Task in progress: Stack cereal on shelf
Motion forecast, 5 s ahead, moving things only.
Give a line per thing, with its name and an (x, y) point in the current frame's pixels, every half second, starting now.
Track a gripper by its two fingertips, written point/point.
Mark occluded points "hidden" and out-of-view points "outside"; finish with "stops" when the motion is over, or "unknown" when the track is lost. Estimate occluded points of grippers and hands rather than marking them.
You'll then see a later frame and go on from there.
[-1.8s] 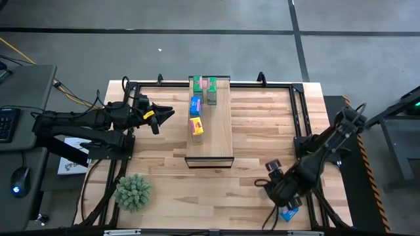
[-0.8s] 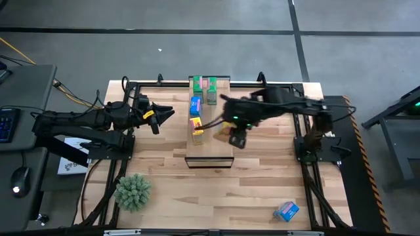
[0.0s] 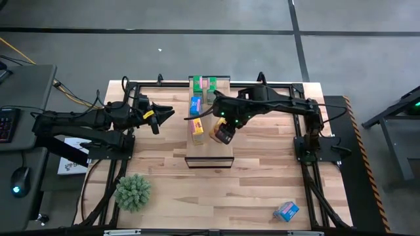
yellow cereal box: (219, 130) (219, 131) (219, 131) (219, 131) (219, 131) (219, 131) (215, 133) (212, 134) stops
robot's right gripper: (223, 131)/(228, 124) (221, 130)/(228, 123) (217, 126)/(224, 117) (233, 108)/(235, 105) (228, 116)/(228, 116) (225, 125)/(225, 125) (225, 133)/(225, 133) (220, 141)/(220, 141) (219, 137)/(219, 137) (216, 126)/(216, 126) (227, 140)/(227, 140)

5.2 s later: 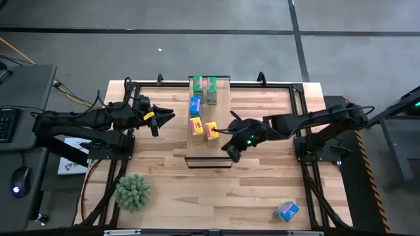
blue cereal box: (286, 212) (286, 212) (286, 212) (286, 212) (286, 212) (286, 212) hidden hidden hidden (285, 212) (283, 200)
robot's right gripper: (222, 148)/(222, 148) (213, 141)/(213, 141) (233, 148)/(233, 148) (280, 193)/(283, 191) (290, 213)/(304, 211) (280, 215)/(288, 208) (293, 225)/(292, 209) (292, 221)/(285, 205) (294, 223)/(285, 207) (289, 221)/(282, 207) (286, 207)/(283, 199)

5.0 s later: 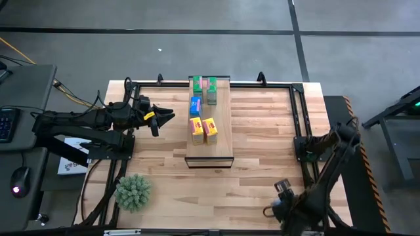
blue cereal box: (283, 200) (253, 121) (232, 114) (227, 112) (221, 110) (218, 109) stops
robot's right gripper: (286, 207)/(283, 199) (259, 130)/(262, 122) (232, 115)/(235, 110) (224, 112)/(228, 108) (222, 110)/(227, 105) (217, 111)/(225, 103) (223, 102)/(228, 93) (240, 111)/(241, 110) (229, 104)/(229, 104) (224, 111)/(224, 111) (223, 116)/(223, 116)

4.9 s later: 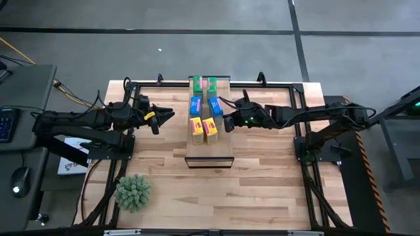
robot's left gripper: (173, 110)/(174, 113) (173, 110)/(174, 113) (158, 98)/(159, 101) (164, 122)/(164, 122) (155, 121)/(155, 121) (163, 129)/(163, 129) (164, 130)/(164, 130) (164, 130)/(164, 130) (166, 133)/(166, 133) stops
robot's right gripper: (223, 116)/(223, 116) (221, 116)/(221, 116) (228, 106)/(228, 106) (228, 111)/(228, 111) (228, 112)/(228, 112) (229, 113)/(229, 113) (237, 123)/(237, 123) (257, 130)/(257, 130) (266, 127)/(266, 127) (263, 132)/(263, 132) (262, 134)/(262, 134)

